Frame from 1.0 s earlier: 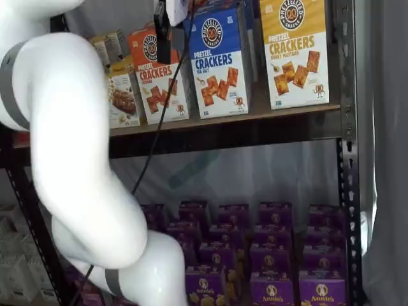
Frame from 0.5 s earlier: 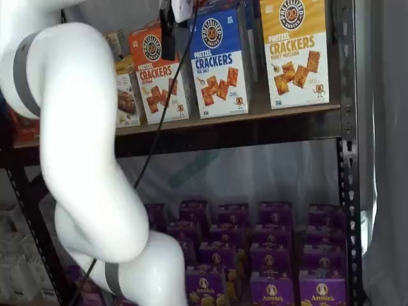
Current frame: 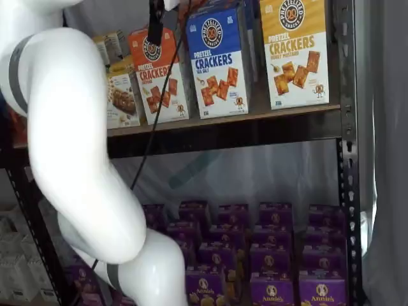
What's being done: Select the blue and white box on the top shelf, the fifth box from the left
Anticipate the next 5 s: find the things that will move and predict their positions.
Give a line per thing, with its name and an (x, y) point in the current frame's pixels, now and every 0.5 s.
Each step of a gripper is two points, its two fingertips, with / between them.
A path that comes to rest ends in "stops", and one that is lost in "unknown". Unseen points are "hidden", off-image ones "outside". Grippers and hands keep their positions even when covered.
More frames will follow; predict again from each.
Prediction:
blue and white pretzel crackers box: (219, 62) (219, 62) (219, 62) (219, 62) (219, 62) (219, 62) (219, 62) (218, 63) (217, 64) (212, 65) (206, 67)
robot gripper with black fingers: (154, 44)/(173, 32) (163, 26)/(180, 17) (184, 25)/(197, 17) (194, 32)/(207, 22) (198, 38)/(209, 28) (200, 42)/(211, 32) (203, 45)/(212, 35) (204, 47)/(212, 39) (205, 48)/(211, 40) (200, 47)/(207, 40) (193, 47)/(201, 40)

